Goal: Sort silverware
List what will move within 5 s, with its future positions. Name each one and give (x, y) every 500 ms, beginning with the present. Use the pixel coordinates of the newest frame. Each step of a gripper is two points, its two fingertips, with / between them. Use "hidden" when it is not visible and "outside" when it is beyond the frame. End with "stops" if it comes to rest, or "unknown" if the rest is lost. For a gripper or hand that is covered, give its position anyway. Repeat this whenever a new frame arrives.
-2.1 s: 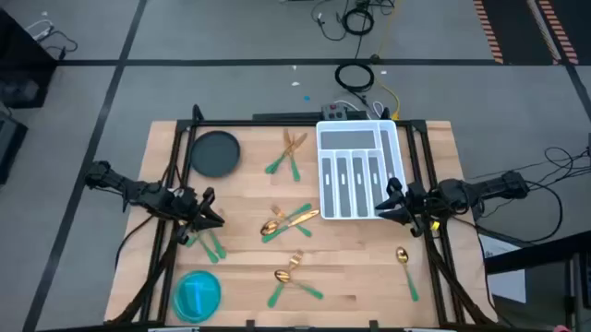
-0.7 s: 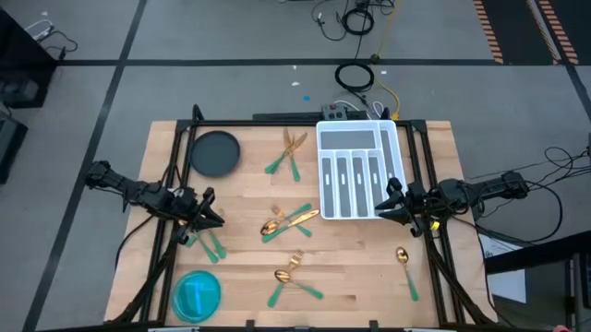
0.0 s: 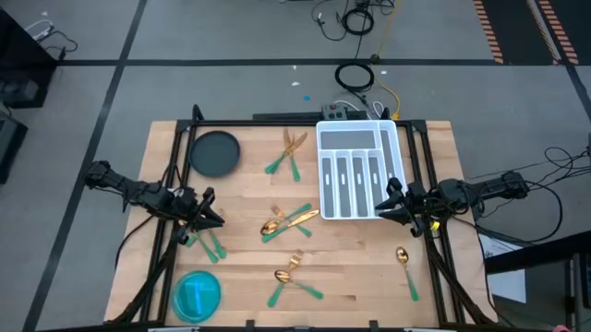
robot's left gripper: (225, 224)/(223, 227) (225, 224)/(223, 227) (222, 212)/(220, 215) (216, 187)/(215, 189) (211, 169)/(210, 172) (224, 176)/(225, 180) (225, 216)/(226, 220) (211, 212)/(214, 214) (200, 234)/(204, 234) (215, 240)/(215, 243) (214, 238)/(211, 246)
robot's right gripper: (379, 215)/(376, 209) (377, 208)/(374, 203) (376, 206)/(374, 202) (377, 203)/(375, 199) (438, 176)/(432, 170) (409, 175)/(406, 162) (390, 183)/(389, 166) (385, 188)/(385, 172) stops

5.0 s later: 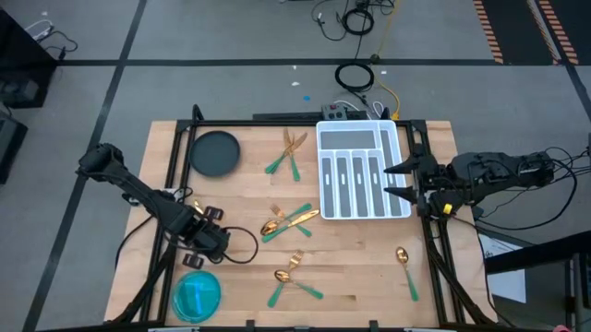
robot's left gripper: (214, 238)/(211, 246) (217, 231)/(212, 240) (222, 229)/(223, 239) (222, 225)/(231, 223) (205, 227)/(215, 225) (192, 217)/(203, 214) (206, 223)/(215, 220) (199, 229)/(209, 225) (209, 233)/(219, 229) stops

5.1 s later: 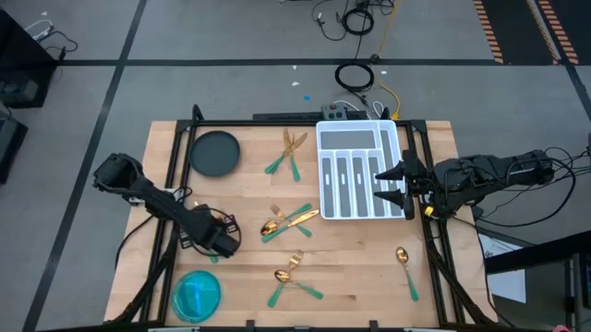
gold knife with green handle: (210, 230) (210, 229) (214, 226) (227, 223) (258, 199) (295, 153) (307, 159) (319, 164) (327, 169) (330, 172) (332, 175)
robot's left gripper: (207, 233)/(216, 229) (210, 231)/(215, 230) (214, 231)/(216, 230) (228, 232)/(230, 232) (260, 202)/(262, 201) (299, 155)/(301, 155) (322, 157)/(324, 156) (332, 164)/(334, 164) (328, 172)/(329, 172) (328, 181)/(329, 181) (334, 177)/(336, 177)

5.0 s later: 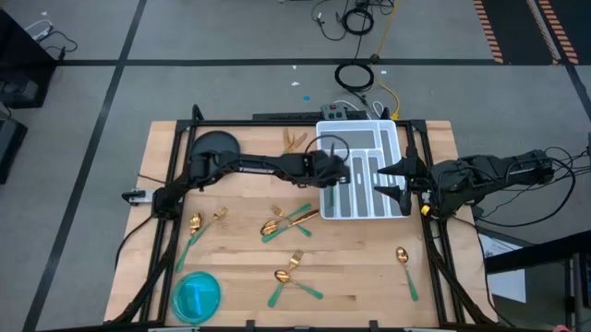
gold knife with green handle: (332, 175) (338, 173) (344, 172) (343, 174) (342, 176) (344, 176) (346, 177) stops
robot's left gripper: (334, 177)/(336, 177) (343, 178)/(345, 178) (346, 174)/(348, 174) (343, 178)/(345, 178) (342, 178)/(345, 177) (343, 178)/(346, 178) (346, 178)/(349, 178) (344, 179)/(351, 179) (348, 180)/(356, 180) (322, 141)/(329, 145) (260, 119)/(267, 124)
robot's right gripper: (374, 188)/(377, 173) (374, 188)/(377, 173) (374, 188)/(377, 173) (375, 188)/(378, 173) (375, 189)/(378, 173) (375, 189)/(378, 173) (375, 189)/(378, 173) (375, 189)/(378, 173) (375, 188)/(378, 172) (379, 159)/(386, 152) (345, 149)/(345, 149)

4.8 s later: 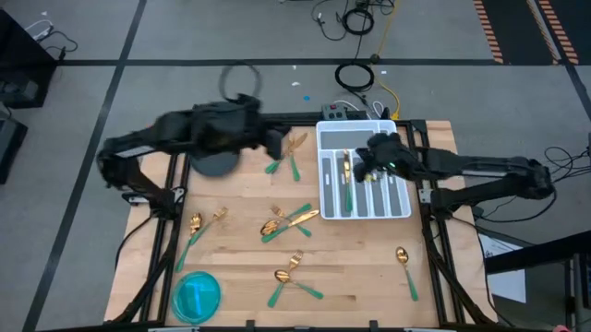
robot's left gripper: (281, 122)/(288, 127) (251, 121)/(258, 126) stops
robot's right gripper: (354, 150)/(355, 150) (339, 149)/(339, 149) (347, 144)/(347, 144) (345, 144)/(345, 144) (343, 146)/(343, 146) (342, 148)/(342, 148) (337, 141)/(337, 141) (338, 142)/(338, 142) (340, 147)/(340, 147) (336, 144)/(336, 144) (337, 149)/(337, 149)

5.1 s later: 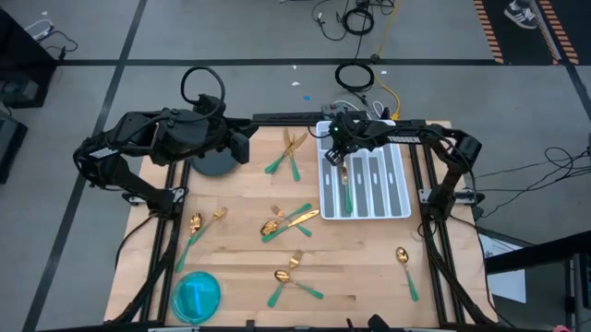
robot's left gripper: (250, 120)/(258, 126) (250, 120)/(258, 125) (250, 120)/(258, 125) (250, 120)/(258, 125) (250, 120)/(258, 125) (250, 120)/(258, 125) (234, 114)/(242, 122) (213, 156)/(220, 161) (240, 192)/(245, 198) stops
robot's right gripper: (337, 148)/(337, 148) (344, 151)/(344, 151) (347, 159)/(347, 159) (345, 160)/(345, 160) (342, 163)/(342, 163) (341, 163)/(341, 163) (365, 159)/(366, 157) (396, 230)/(399, 223) (406, 257)/(413, 252) (403, 267)/(415, 262) (399, 272)/(410, 268)

